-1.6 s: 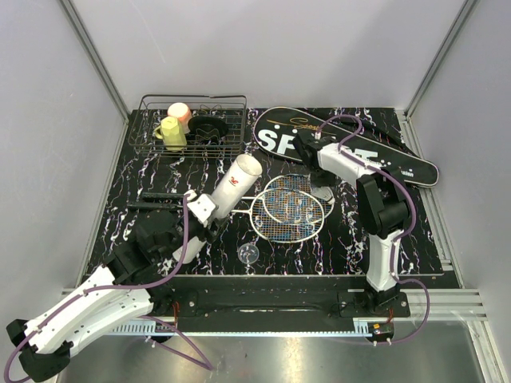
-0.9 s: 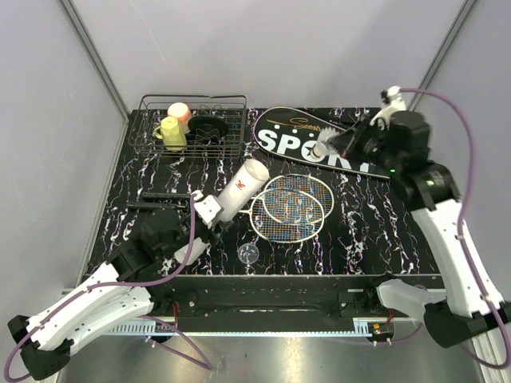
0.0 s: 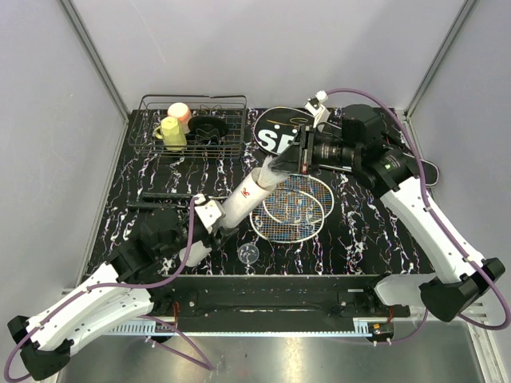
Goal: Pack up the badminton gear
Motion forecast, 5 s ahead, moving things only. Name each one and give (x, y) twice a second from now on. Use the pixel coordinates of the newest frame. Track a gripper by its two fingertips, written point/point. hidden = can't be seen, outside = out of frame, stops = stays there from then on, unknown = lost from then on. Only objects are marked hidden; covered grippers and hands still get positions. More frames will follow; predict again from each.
white shuttlecock tube: (228, 217) (221, 212) (215, 207) (175, 191) (154, 189) (154, 189) (162, 188) (190, 197) (229, 217) (236, 226) (237, 229)
clear round tube lid: (248, 254) (248, 254) (248, 254) (248, 254) (248, 254) (248, 254) (252, 252) (272, 225) (293, 181) (282, 188) (279, 195)
left gripper: (236, 231)/(216, 213) (228, 226)/(208, 211) (220, 222)/(200, 208) (189, 206)/(162, 203) (173, 200)/(144, 203) (173, 200)/(145, 202) (179, 201)/(151, 201) (203, 211)/(178, 205) (236, 231)/(217, 213) (243, 242)/(225, 221) (243, 244)/(226, 223)
right gripper: (270, 164)/(275, 171) (279, 163)/(288, 174) (288, 163)/(301, 178) (276, 205)/(287, 213) (241, 265)/(255, 259) (241, 265)/(253, 259) (245, 261)/(254, 257) (267, 230)/(274, 229) (290, 185)/(294, 190) (282, 193)/(286, 197) (279, 200)/(283, 204)

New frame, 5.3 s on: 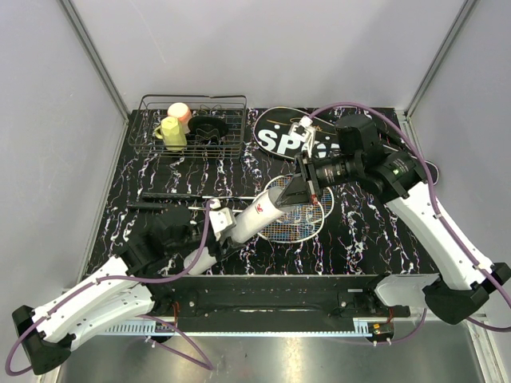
white shuttlecock tube: (236, 231) (235, 232) (228, 234) (224, 232) (220, 231) (219, 231) (218, 232) (219, 230) (218, 218) (223, 204) (225, 204)
clear round tube lid: (279, 197) (275, 199) (264, 199) (256, 197) (250, 195) (249, 195) (248, 195) (248, 192) (251, 171) (227, 136) (202, 138)
left gripper: (243, 245)/(226, 223) (240, 248)/(224, 227) (236, 250)/(216, 230) (232, 248)/(212, 229) (229, 246)/(207, 229) (228, 246)/(207, 229) (227, 246)/(206, 230) (227, 244)/(207, 228) (228, 229)/(208, 215) (237, 209)/(212, 197) (237, 199)/(212, 203)
right gripper: (275, 203)/(279, 207) (270, 203)/(274, 207) (258, 203)/(262, 208) (250, 199)/(254, 205) (243, 195)/(247, 201) (242, 193)/(246, 199) (242, 190)/(246, 197) (240, 185)/(244, 192) (261, 175)/(275, 185) (288, 203)/(302, 217) (289, 217)/(304, 231)

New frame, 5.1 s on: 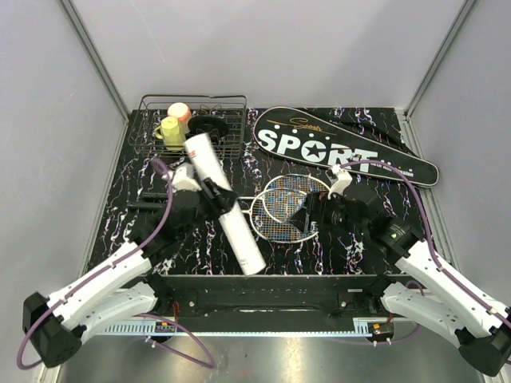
white shuttlecock tube: (225, 204) (166, 220) (160, 195) (170, 169) (175, 163) stops
clear round tube lid: (196, 139) (100, 215) (95, 197) (114, 169) (121, 162) stops
left gripper: (237, 197)/(212, 204) (169, 209)/(166, 230) (157, 184)/(157, 207) (158, 158)/(158, 181) (176, 151)/(172, 172) (209, 150)/(198, 167) (222, 149)/(208, 167) (236, 153)/(222, 172) (242, 156)/(227, 174) stops
right gripper: (288, 219)/(303, 233) (287, 223)/(302, 235) (288, 225)/(303, 237) (287, 222)/(302, 233) (301, 200)/(313, 212) (335, 163)/(342, 180) (345, 148)/(350, 166) (347, 127)/(350, 143) (347, 122)/(349, 139) (349, 128)/(352, 142) (352, 135)/(356, 142)

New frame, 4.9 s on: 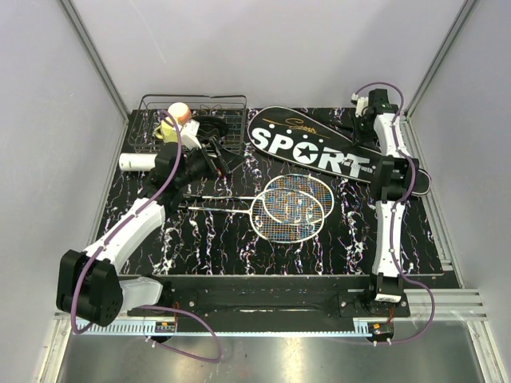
black SPORT racket bag: (331, 151) (330, 155) (326, 165) (326, 165) (326, 165) (324, 163) (297, 187) (291, 192) (293, 192) (288, 195) (286, 201)
white badminton racket: (228, 213) (228, 214) (228, 221) (228, 221) (228, 221) (226, 222) (214, 230) (205, 235) stops
left gripper: (244, 159)/(228, 175) (245, 159)/(229, 175) (246, 159)/(229, 176) (247, 160)/(230, 176) (248, 162)/(231, 176) (251, 162)/(234, 175) (260, 158)/(247, 169) (272, 157)/(262, 166) (281, 158)/(273, 165) (285, 164)/(279, 170) (287, 170)/(282, 175)
right gripper: (353, 134)/(356, 142) (351, 137)/(356, 144) (349, 144)/(355, 149) (343, 145)/(349, 158) (346, 153)/(352, 158) (347, 150)/(353, 154) (317, 176)/(322, 182) (298, 182)/(304, 189) (289, 179)/(297, 187) (287, 182)/(292, 193) (297, 165)/(304, 176)

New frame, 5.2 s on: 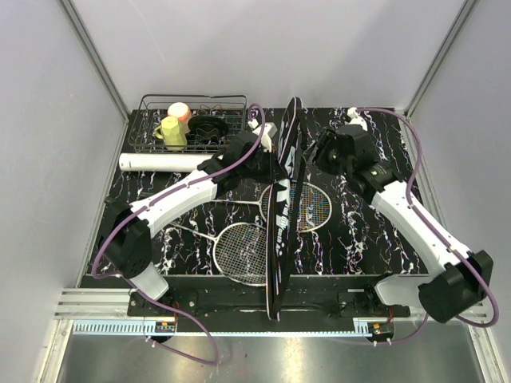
right gripper: (303, 153)/(312, 164) (293, 147)/(300, 156) (290, 146)/(296, 153) (289, 150)/(294, 155) (293, 152)/(298, 157) (295, 153)/(299, 158) (295, 154)/(300, 159) (298, 160)/(306, 167) (300, 175)/(312, 184) (302, 183)/(314, 191) (291, 181)/(302, 188)

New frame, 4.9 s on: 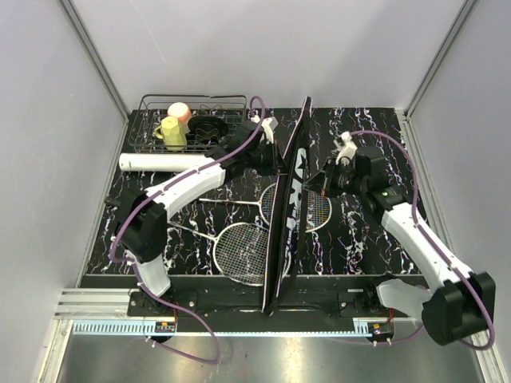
black SPORT racket bag: (289, 205) (293, 208) (294, 208) (295, 208) (299, 208) (308, 208) (311, 212) (307, 212) (278, 180) (255, 174) (237, 184)
left gripper: (288, 168)/(283, 172) (292, 165)/(287, 171) (293, 167)/(287, 173) (294, 168)/(287, 174) (296, 168)/(288, 175) (296, 167)/(287, 178) (292, 167)/(278, 176) (295, 178)/(288, 186) (262, 159)/(255, 165) (241, 156)/(235, 161) (228, 164)/(222, 169)
right gripper: (303, 184)/(313, 191) (272, 175)/(284, 184) (281, 176)/(290, 187) (291, 177)/(297, 190) (299, 180)/(304, 192) (311, 184)/(315, 193) (312, 186)/(316, 195) (308, 186)/(312, 195) (289, 177)/(298, 190) (270, 172)/(284, 187) (253, 171)/(268, 185)

